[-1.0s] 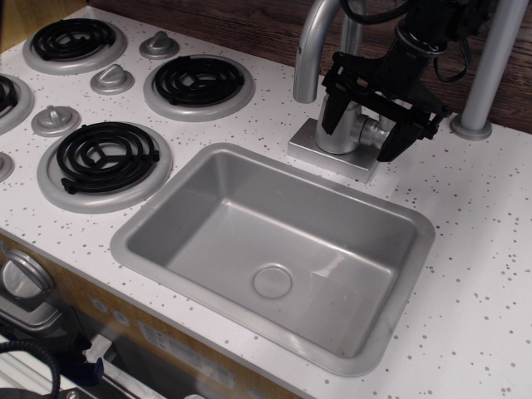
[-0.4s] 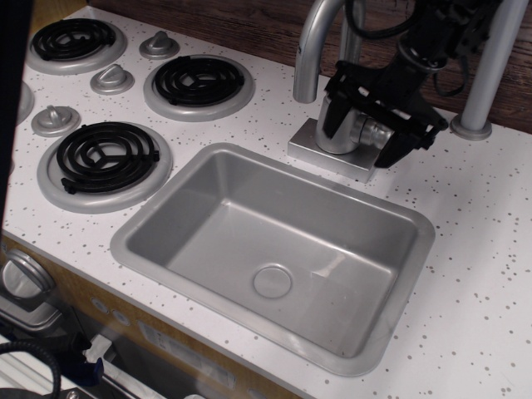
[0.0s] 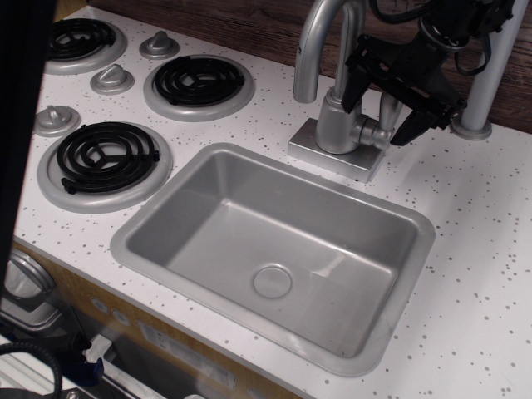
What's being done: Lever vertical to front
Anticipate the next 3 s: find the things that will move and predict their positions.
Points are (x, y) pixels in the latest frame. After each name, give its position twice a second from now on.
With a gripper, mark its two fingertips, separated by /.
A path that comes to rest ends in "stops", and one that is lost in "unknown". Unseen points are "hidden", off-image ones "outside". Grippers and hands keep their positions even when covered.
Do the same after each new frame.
silver faucet lever: (387, 116) (387, 116) (387, 117) (383, 125) (377, 136) (372, 148) (369, 155)
black robot gripper: (347, 111)/(396, 144) (354, 98)/(401, 132) (368, 95)/(401, 121) (366, 113)/(393, 133) (351, 137)/(384, 157) (335, 159)/(376, 179) (326, 172)/(371, 193)

